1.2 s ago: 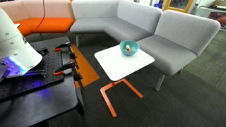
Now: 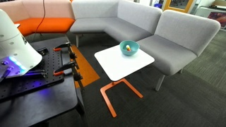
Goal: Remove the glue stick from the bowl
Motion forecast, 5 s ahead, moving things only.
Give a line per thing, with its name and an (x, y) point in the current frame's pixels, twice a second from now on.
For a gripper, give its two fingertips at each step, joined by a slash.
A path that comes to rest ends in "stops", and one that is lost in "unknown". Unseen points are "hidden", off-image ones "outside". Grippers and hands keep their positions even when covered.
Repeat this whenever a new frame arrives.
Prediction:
glue stick: (129, 49) (129, 49) (129, 49) (129, 49) (129, 49) (129, 49) (129, 49) (129, 49) (129, 49) (130, 48) (133, 44)
gripper: outside (119, 19)/(126, 15) (116, 28)/(126, 26) (116, 25)/(127, 24) (118, 29)/(128, 28) (123, 41)/(133, 40) (126, 44)/(133, 44) (127, 47)/(134, 47) (126, 51)/(132, 50) (129, 51)/(132, 51) (131, 47)/(135, 47)

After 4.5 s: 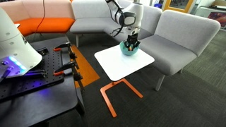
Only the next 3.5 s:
glue stick: (130, 48) (134, 44) (136, 42) (130, 53) (120, 61) (115, 64) (114, 66) (114, 67)
gripper: (129, 51)/(132, 51) (131, 47)/(135, 46) (135, 43)/(139, 43) (129, 57)/(133, 57) (117, 62)/(121, 63) (112, 65)/(116, 65) (110, 66)/(116, 67) (110, 62)/(122, 64)

